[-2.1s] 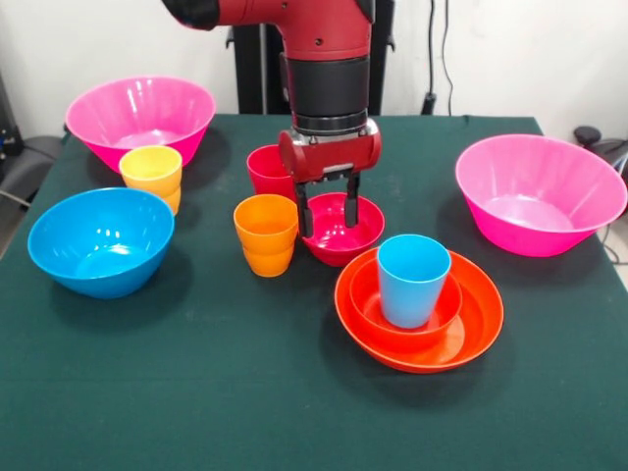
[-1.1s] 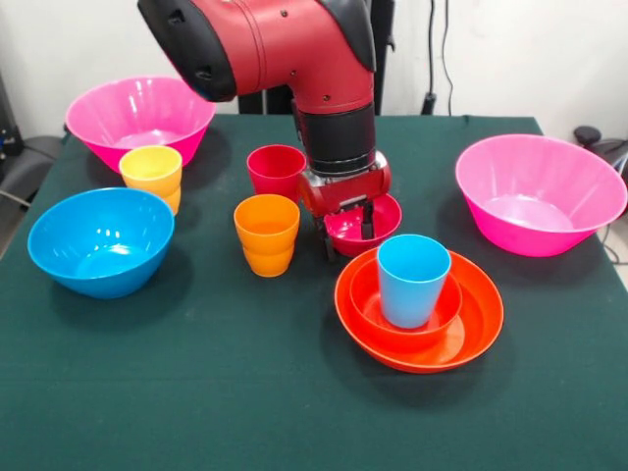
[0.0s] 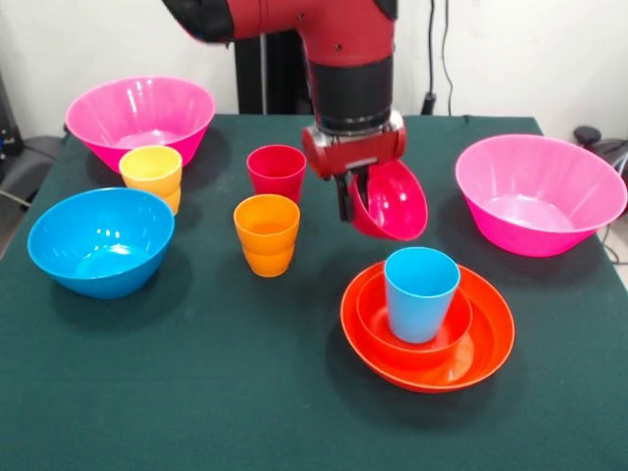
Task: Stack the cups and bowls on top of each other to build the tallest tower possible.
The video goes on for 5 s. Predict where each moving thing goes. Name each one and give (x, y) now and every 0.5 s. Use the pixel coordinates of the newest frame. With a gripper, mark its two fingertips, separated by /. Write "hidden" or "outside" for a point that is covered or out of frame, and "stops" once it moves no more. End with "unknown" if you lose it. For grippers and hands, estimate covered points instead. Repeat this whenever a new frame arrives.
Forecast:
small crimson bowl: (388, 199) (381, 162) (383, 142) (414, 130) (455, 128) (473, 133) (474, 141) (472, 143) (464, 146) (445, 160) (429, 174)
gripper: (361, 220)/(361, 220) (349, 184)/(349, 184) (345, 169)/(345, 169) (383, 159)/(383, 159) (430, 154)/(430, 154) (446, 160)/(446, 160) (447, 172)/(447, 172) (444, 167)/(444, 167) (430, 173)/(430, 173) (406, 184)/(406, 184) (390, 197)/(390, 197)

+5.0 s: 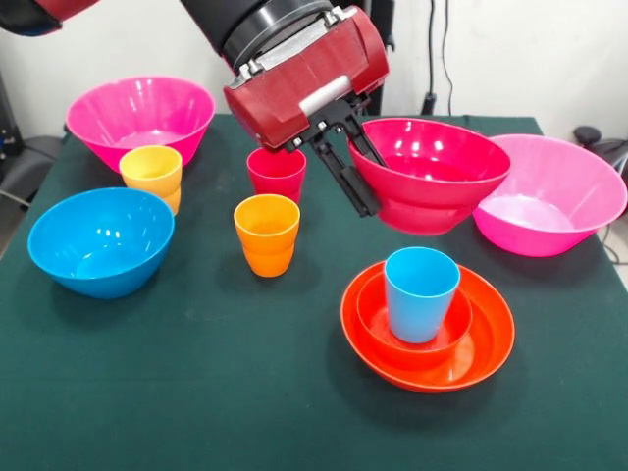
small crimson bowl: (429, 174) (433, 186) (440, 198) (445, 208) (447, 214) (444, 220) (436, 225) (429, 229) (424, 234) (422, 238) (423, 244)
gripper: (390, 197)/(390, 197) (396, 213)/(396, 213) (404, 224)/(404, 224) (412, 236)/(412, 236) (416, 240)/(416, 240) (414, 245)/(414, 245) (409, 248)/(409, 248) (398, 255)/(398, 255) (394, 258)/(394, 258) (394, 263)/(394, 263) (396, 269)/(396, 269)

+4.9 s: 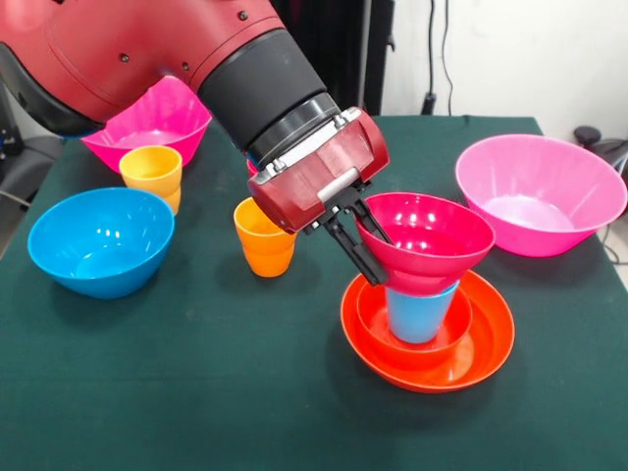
small crimson bowl: (424, 242) (417, 250) (413, 251) (403, 247) (399, 238) (408, 238) (422, 234) (429, 228) (419, 235) (416, 241) (439, 249)
gripper: (396, 267)/(396, 267) (391, 275)/(391, 275) (387, 277)/(387, 277) (380, 275)/(380, 275) (374, 264)/(374, 264) (380, 263)/(380, 263) (403, 259)/(403, 259) (410, 251)/(410, 251) (401, 256)/(401, 256) (394, 265)/(394, 265) (415, 273)/(415, 273)

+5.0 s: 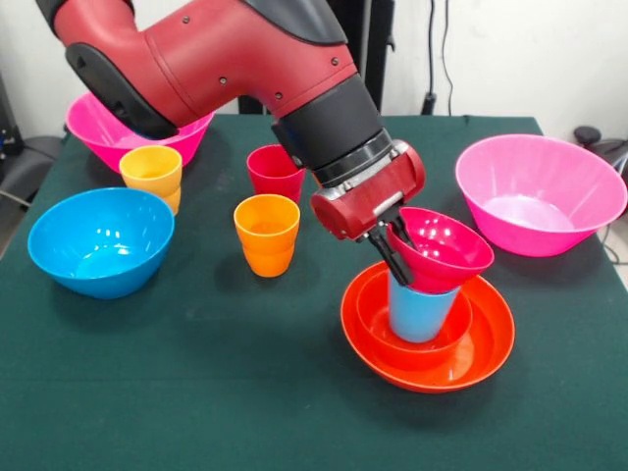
gripper: (420, 273)/(420, 273) (418, 273)/(418, 273) (423, 264)/(399, 283) (426, 261)/(395, 285) (410, 239)/(379, 264) (388, 218)/(356, 243) (392, 193)/(358, 215) (443, 147)/(432, 153) (437, 122)/(437, 122) (362, 138)/(362, 138) (384, 140)/(384, 140)

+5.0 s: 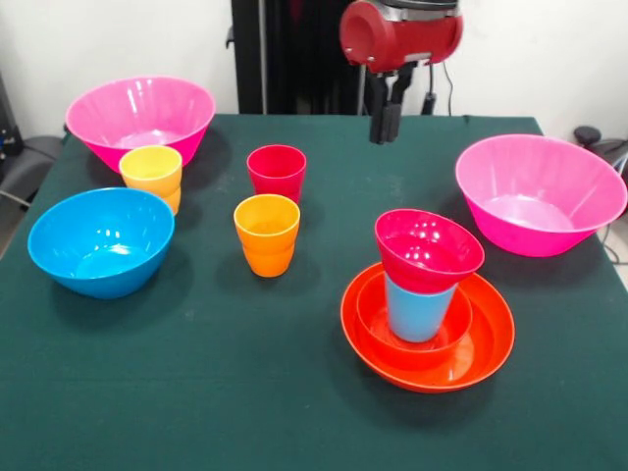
small crimson bowl: (429, 250) (429, 250) (429, 250) (429, 250) (429, 250) (429, 250) (429, 250) (429, 250) (429, 249) (417, 238) (413, 238)
gripper: (383, 140)/(383, 140) (404, 151)/(404, 151) (391, 178)/(391, 178) (403, 197)/(403, 197) (408, 212)/(408, 212) (413, 215)/(413, 215) (414, 222)/(414, 222) (421, 231)/(421, 231) (426, 241)/(426, 241) (415, 251)/(415, 251) (413, 255)/(413, 255)

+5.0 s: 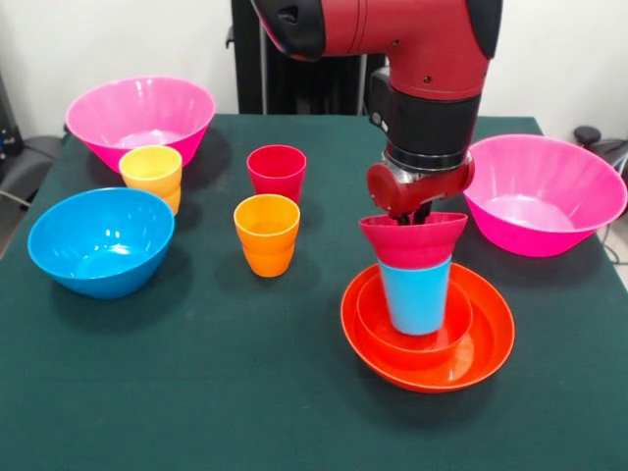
small crimson bowl: (413, 238) (400, 237) (392, 245) (374, 256) (383, 283) (396, 290) (405, 289) (439, 287) (446, 264) (410, 240) (422, 241)
light blue cup: (415, 288) (410, 288) (400, 297) (391, 301) (395, 310) (405, 312) (409, 311) (414, 310) (416, 304) (410, 299) (420, 302)
gripper: (413, 255)/(413, 255) (413, 258)/(413, 258) (413, 255)/(413, 255) (411, 253)/(411, 253) (416, 257)/(416, 257) (423, 257)/(423, 257) (424, 258)/(424, 258) (425, 258)/(425, 258) (425, 252)/(425, 252) (422, 235)/(422, 235) (442, 258)/(442, 258)

